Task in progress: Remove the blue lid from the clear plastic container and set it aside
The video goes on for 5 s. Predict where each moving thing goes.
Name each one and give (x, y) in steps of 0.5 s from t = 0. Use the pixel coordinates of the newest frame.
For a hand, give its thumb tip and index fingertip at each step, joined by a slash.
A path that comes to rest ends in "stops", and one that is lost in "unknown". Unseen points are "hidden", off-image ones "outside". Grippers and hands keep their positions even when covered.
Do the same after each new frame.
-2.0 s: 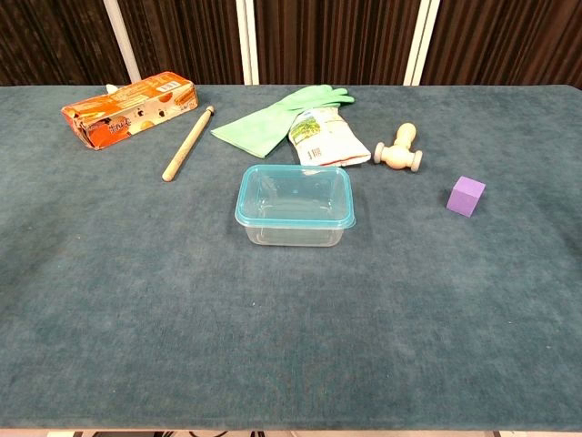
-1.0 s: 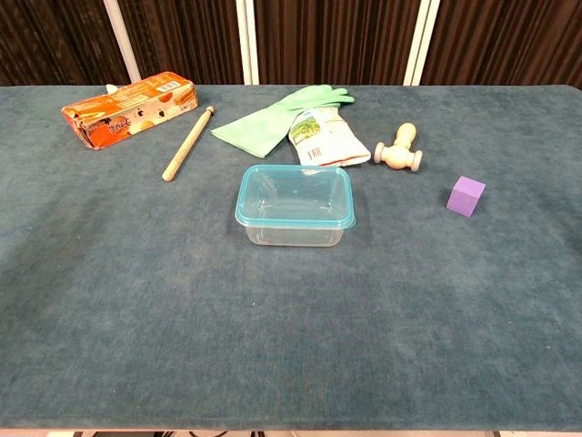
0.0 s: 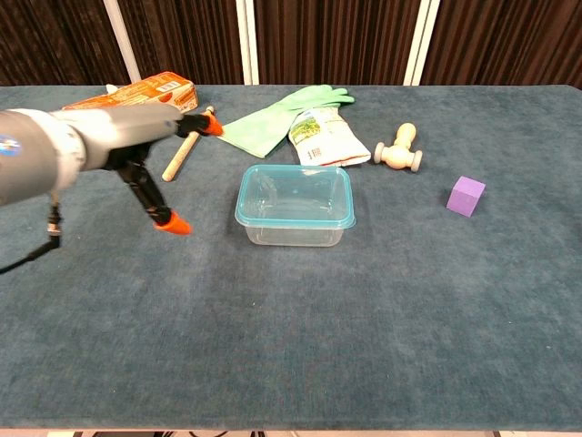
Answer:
blue plastic lid: (295, 196) (295, 196) (299, 196) (306, 193) (306, 189) (306, 189) (325, 189) (321, 201) (324, 191) (331, 194) (336, 204)
clear plastic container: (295, 207) (295, 207) (299, 204) (306, 199) (306, 199) (306, 199) (324, 200) (319, 209) (322, 201) (329, 204) (334, 214)
left robot hand: (188, 230)/(220, 132) (247, 227)/(266, 138) (276, 232)/(286, 149) (290, 232)/(296, 152) (288, 228)/(293, 148) (288, 237)/(293, 157) (312, 231)/(320, 157) (295, 237)/(335, 163) (299, 230)/(337, 154) (306, 234)/(343, 159) (310, 244)/(349, 169)
right robot hand: outside outside outside outside outside outside outside outside outside (537, 249)/(527, 128) (506, 261)/(497, 144)

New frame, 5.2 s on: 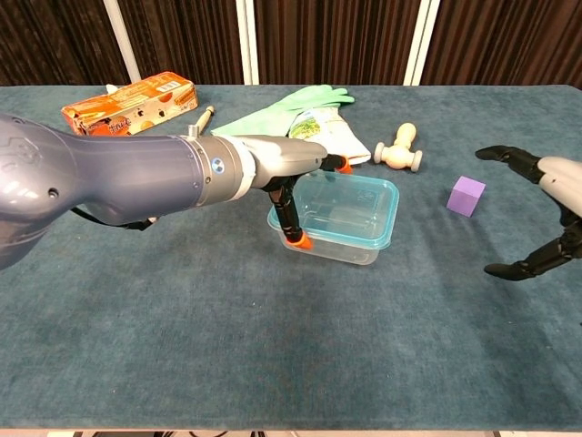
blue plastic lid: (336, 208) (342, 215) (349, 218) (354, 218) (356, 218) (355, 217) (352, 214) (350, 211) stops
clear plastic container: (335, 218) (340, 224) (347, 227) stops
left robot hand: (310, 247)/(350, 173) (316, 253)/(355, 180) (324, 257)/(362, 182) (330, 258)/(367, 182) (332, 259)/(368, 182) (330, 258)/(367, 182) (328, 257)/(364, 180) stops
right robot hand: (486, 269)/(477, 154) (445, 271)/(443, 158) (416, 267)/(421, 155) (406, 269)/(414, 158) (401, 268)/(411, 159) (396, 264)/(410, 155) (392, 256)/(410, 146) (390, 247)/(413, 137) (390, 241)/(416, 131) (393, 244)/(417, 133) (388, 242)/(414, 128)

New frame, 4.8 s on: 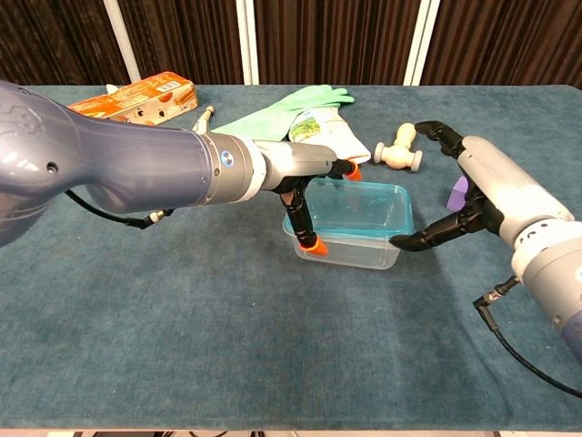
blue plastic lid: (350, 208) (354, 209) (355, 209) (353, 209) (351, 201) (350, 196) (351, 188) (354, 179) (348, 174) (367, 185) (382, 180)
clear plastic container: (348, 224) (352, 228) (352, 228) (350, 229) (349, 222) (347, 218) (347, 215) (345, 207) (334, 208) (313, 218) (308, 220)
left robot hand: (326, 252)/(359, 179) (329, 255)/(364, 183) (328, 255)/(365, 183) (326, 254)/(363, 183) (322, 245)/(360, 174) (318, 242)/(357, 170) (316, 241)/(357, 168) (316, 233)/(355, 158) (302, 233)/(344, 154) (288, 220)/(333, 134) (283, 205)/(329, 116)
right robot hand: (391, 240)/(416, 127) (384, 244)/(409, 131) (379, 242)/(390, 175) (372, 245)/(382, 198) (368, 239)/(383, 201) (368, 231)/(385, 196) (371, 220)/(389, 188) (387, 204)/(395, 187) (395, 195)/(400, 184) (398, 190)/(406, 180) (401, 178)/(409, 171)

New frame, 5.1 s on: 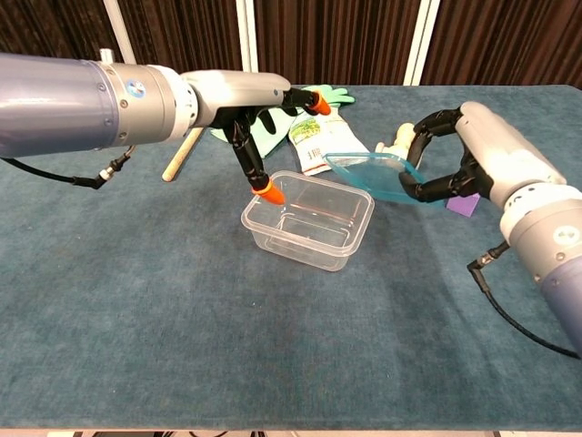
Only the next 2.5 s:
blue plastic lid: (385, 178) (425, 154) (507, 169) (546, 201) (551, 242) (549, 260)
left robot hand: (283, 202)/(328, 113) (262, 170)/(303, 77) (179, 124)/(222, 22) (101, 106)/(142, 0) outside outside
right robot hand: (402, 176)/(409, 168) (444, 148)/(453, 138) (531, 165)/(540, 155) outside outside outside

